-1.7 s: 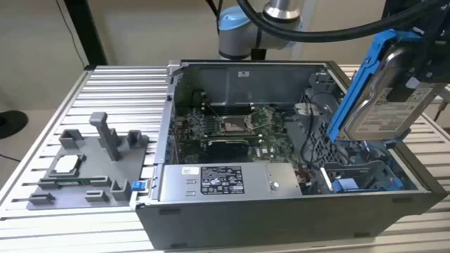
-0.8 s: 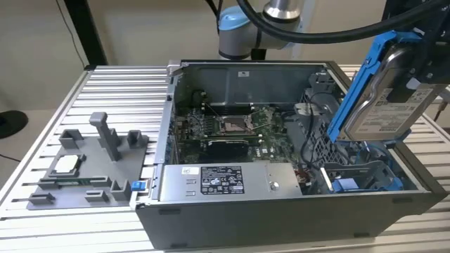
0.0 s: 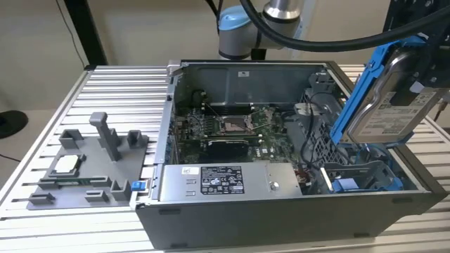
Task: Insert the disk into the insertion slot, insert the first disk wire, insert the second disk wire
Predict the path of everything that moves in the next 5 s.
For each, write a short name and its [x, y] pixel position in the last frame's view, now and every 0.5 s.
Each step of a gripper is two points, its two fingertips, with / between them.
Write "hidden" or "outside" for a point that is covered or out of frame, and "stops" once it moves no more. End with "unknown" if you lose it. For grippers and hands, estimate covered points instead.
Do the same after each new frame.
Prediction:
hard disk in blue caddy: [396, 95] [399, 96] [402, 98] [403, 99] [404, 99] [404, 100] [404, 100] [403, 102] [402, 104] [401, 108] [401, 110]
gripper: [391, 96]/[391, 96] [393, 98]/[393, 98] [396, 100]/[396, 100] [397, 101]/[397, 101] [398, 102]/[398, 102] [397, 102]/[397, 102] [397, 102]/[397, 102] [397, 103]/[397, 103] [395, 105]/[395, 105] [395, 109]/[395, 109] [395, 111]/[395, 111]

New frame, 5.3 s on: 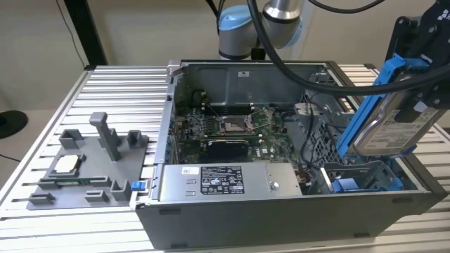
hard disk in blue caddy: [401, 111] [401, 112] [401, 114] [400, 115] [399, 117] [397, 118] [395, 121] [393, 125] [390, 128] [387, 132] [385, 136]
gripper: [395, 112]/[395, 112] [395, 113]/[395, 113] [394, 115]/[394, 115] [393, 116]/[393, 116] [392, 118]/[392, 118] [391, 119]/[391, 119] [388, 123]/[388, 123] [385, 128]/[385, 128] [383, 130]/[383, 130] [383, 133]/[383, 133] [381, 136]/[381, 136]

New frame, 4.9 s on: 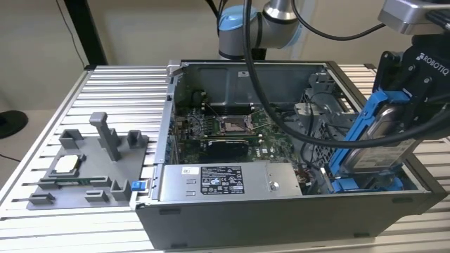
hard disk in blue caddy: [385, 135] [383, 138] [380, 141] [378, 145] [375, 149] [373, 152] [367, 160] [362, 168] [356, 176] [351, 185] [349, 186]
gripper: [382, 135]/[382, 135] [379, 139]/[379, 139] [377, 141]/[377, 141] [374, 145]/[374, 145] [371, 149]/[371, 149] [369, 151]/[369, 151] [369, 151]/[369, 151] [369, 151]/[369, 151] [359, 125]/[391, 169] stops

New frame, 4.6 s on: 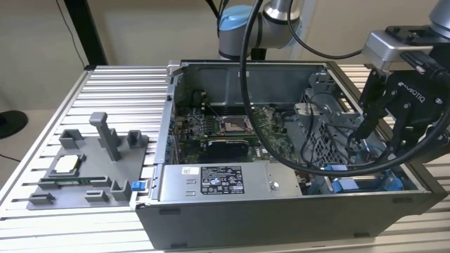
gripper: [359, 125]/[391, 169] [359, 125]/[391, 169] [361, 122]/[394, 165] [364, 115]/[399, 158] [365, 113]/[400, 157] [363, 111]/[397, 154] [358, 109]/[390, 150] [355, 110]/[387, 150] [352, 110]/[384, 149] stops

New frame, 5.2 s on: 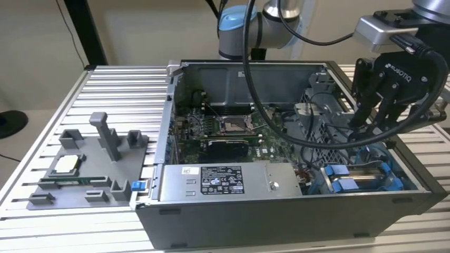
gripper: [349, 109]/[382, 147] [349, 109]/[383, 147] [349, 109]/[382, 147] [348, 109]/[381, 147] [359, 132]/[359, 132] [359, 132]/[359, 132] [359, 132]/[359, 132] [359, 132]/[359, 132] [362, 133]/[362, 133] [363, 135]/[363, 135] [364, 139]/[364, 139]

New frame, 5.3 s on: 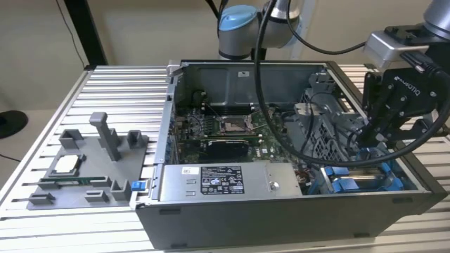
gripper: [367, 141]/[367, 141] [374, 143]/[374, 143] [381, 144]/[381, 144] [381, 146]/[381, 146] [379, 147]/[379, 147] [377, 149]/[377, 149] [377, 152]/[377, 152] [377, 153]/[377, 153] [376, 156]/[376, 156] [374, 157]/[374, 157] [374, 158]/[374, 158]

